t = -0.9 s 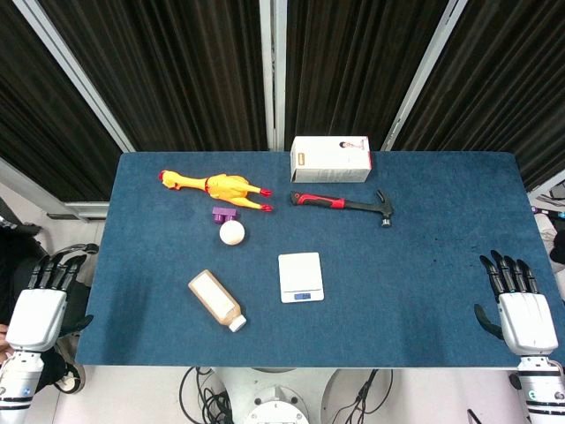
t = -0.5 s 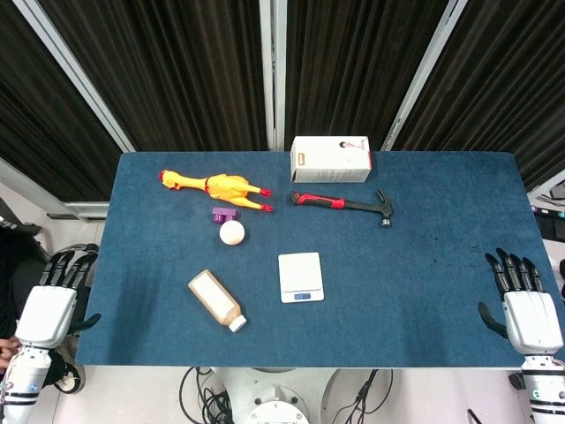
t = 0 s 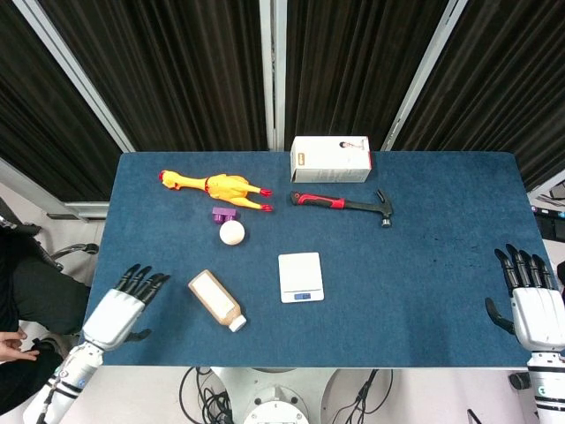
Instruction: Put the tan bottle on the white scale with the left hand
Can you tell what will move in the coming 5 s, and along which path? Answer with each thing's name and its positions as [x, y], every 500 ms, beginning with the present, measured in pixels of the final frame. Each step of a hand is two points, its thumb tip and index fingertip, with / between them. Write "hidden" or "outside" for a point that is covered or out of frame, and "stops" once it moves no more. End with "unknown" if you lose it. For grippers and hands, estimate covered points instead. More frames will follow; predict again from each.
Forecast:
tan bottle with white cap: [216, 299] [216, 299] [217, 299] [220, 300] [239, 298] [275, 290] [295, 273] [299, 270] stops
left robot hand: [150, 331]/[169, 276] [189, 323]/[216, 283] [209, 316]/[236, 289] [212, 312]/[234, 291] [232, 308]/[253, 287] [268, 300]/[291, 279] [287, 286]/[311, 262] [292, 284]/[318, 258] [292, 287]/[325, 257] [254, 289]/[282, 250] [156, 291]/[162, 232]
right robot hand: [487, 299]/[496, 250] [492, 299]/[501, 250] [495, 299]/[504, 251] [496, 299]/[505, 252] [498, 299]/[509, 251] [506, 297]/[519, 249] [512, 296]/[527, 247] [512, 295]/[527, 247] [511, 296]/[525, 247] [505, 294]/[518, 246] [488, 292]/[498, 245]

